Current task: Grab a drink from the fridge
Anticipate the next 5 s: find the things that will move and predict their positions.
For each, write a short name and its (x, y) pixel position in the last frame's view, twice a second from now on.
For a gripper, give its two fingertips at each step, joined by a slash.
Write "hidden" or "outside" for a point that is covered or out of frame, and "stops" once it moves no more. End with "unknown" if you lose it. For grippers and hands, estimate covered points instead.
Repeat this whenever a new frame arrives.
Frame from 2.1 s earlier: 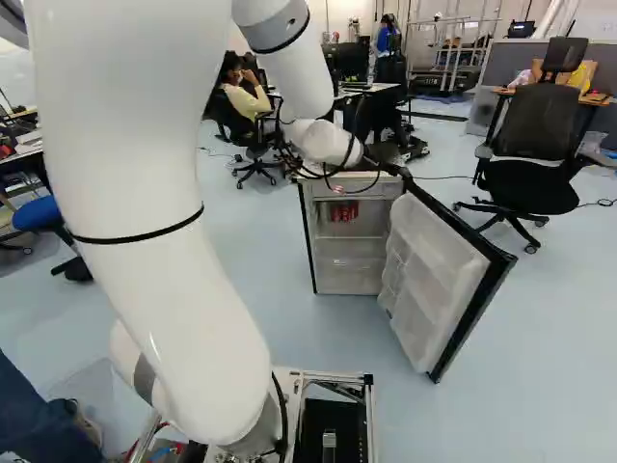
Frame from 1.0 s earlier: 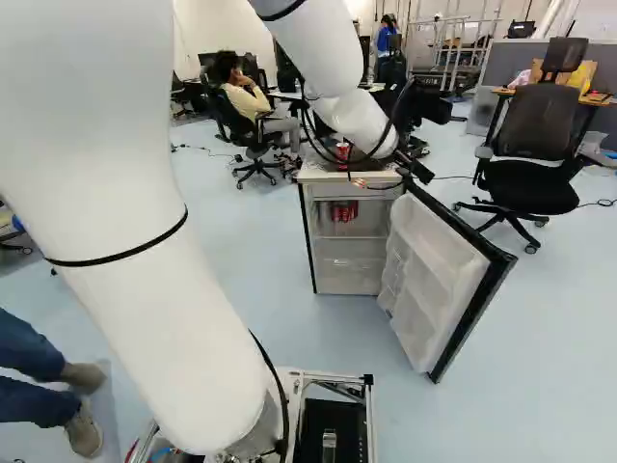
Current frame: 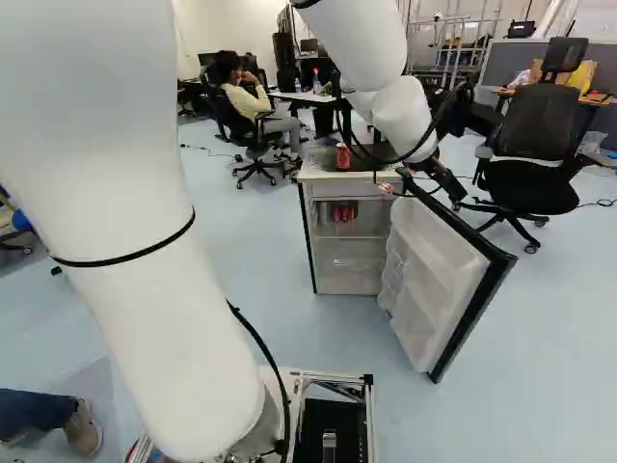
robot gripper: (448, 191)/(458, 204) (469, 196)/(478, 206) (483, 200)/(493, 212) (497, 205)/(507, 217) (512, 212)/(523, 226) (521, 227)/(531, 240) (519, 239)/(525, 250) (514, 242)/(519, 253) (507, 243)/(512, 254) (498, 245)/(503, 257) (486, 248)/(492, 259)

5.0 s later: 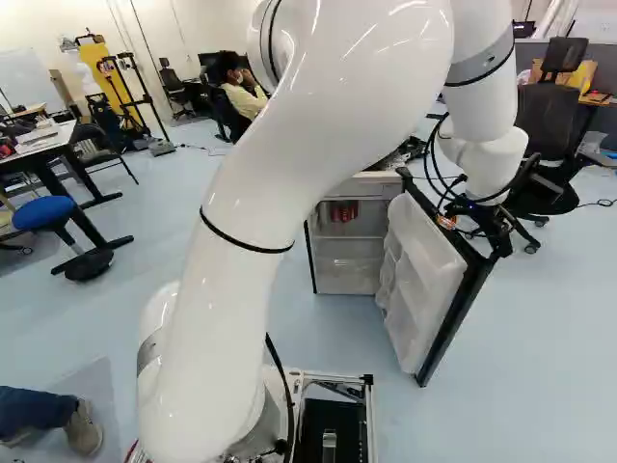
black mini fridge door: (430, 282) (417, 284) (402, 284) (389, 281) (378, 278) (371, 275) (367, 272) (365, 271) (363, 270) stops
robot gripper: (486, 248)/(492, 259) (467, 251)/(475, 264) (452, 253)/(463, 267) (436, 254)/(450, 268) (421, 254)/(438, 270) (401, 249)/(428, 270) (382, 243)/(419, 271) (370, 245)/(410, 270) (358, 248)/(401, 269) (350, 248)/(395, 265) (349, 245)/(395, 258)

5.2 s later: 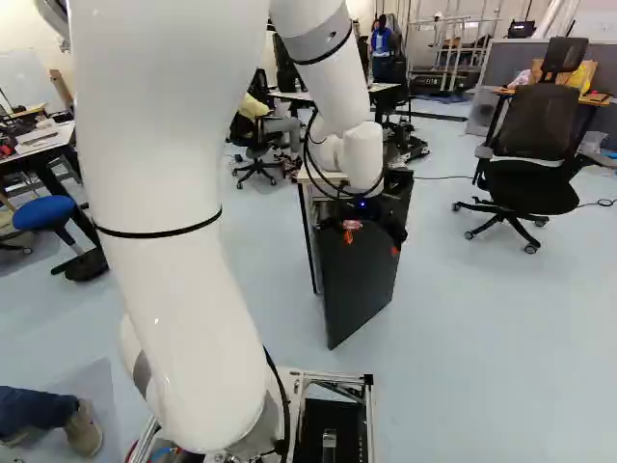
black mini fridge door: (360, 265) (358, 262) (356, 259) (354, 255) (353, 252) (353, 248) (352, 245) (352, 243) stops
robot gripper: (348, 244)/(394, 256) (348, 239)/(393, 246) (346, 234)/(389, 236) (344, 228)/(385, 226) (342, 223)/(383, 220) (337, 219)/(378, 214) (333, 215)/(373, 210) (330, 212)/(369, 206) (328, 209)/(366, 203) (327, 206)/(363, 201) (326, 205)/(363, 199)

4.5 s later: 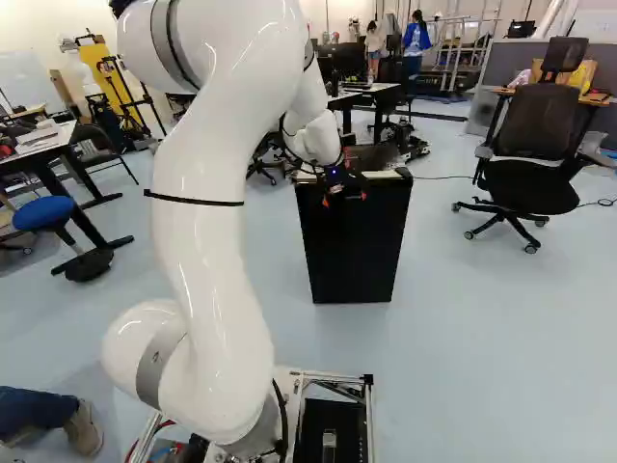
robot gripper: (327, 206)/(363, 201) (326, 205)/(363, 199) (325, 204)/(362, 197) (322, 209)/(362, 203) (318, 198)/(358, 193) (315, 176)/(354, 176) (318, 155)/(354, 155) (325, 148)/(358, 149) (333, 150)/(363, 152) (334, 150)/(360, 152) (335, 150)/(357, 151)

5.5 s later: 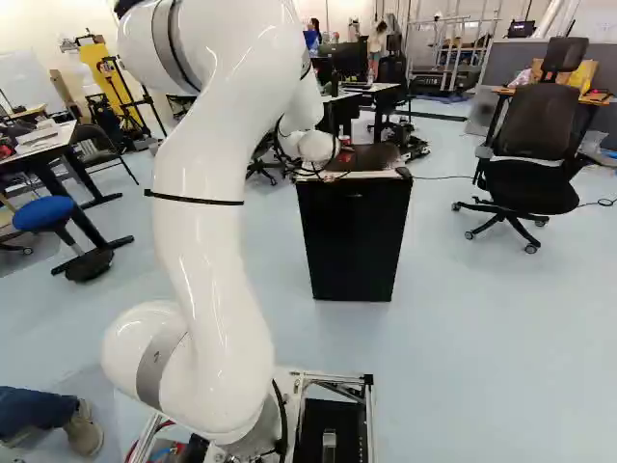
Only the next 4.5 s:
red soda can: (344, 150) (344, 144) (342, 144) (336, 147) (326, 152) (312, 163) (300, 177) (289, 191) (284, 202) (281, 207)
robot gripper: (335, 150)/(354, 150) (335, 143)/(354, 144) (333, 143)/(352, 144) (327, 145)/(345, 146) (318, 150)/(336, 151) (303, 161)/(323, 162) (290, 175)/(311, 176) (278, 189)/(301, 190) (272, 199)/(297, 200) (269, 205)/(294, 205)

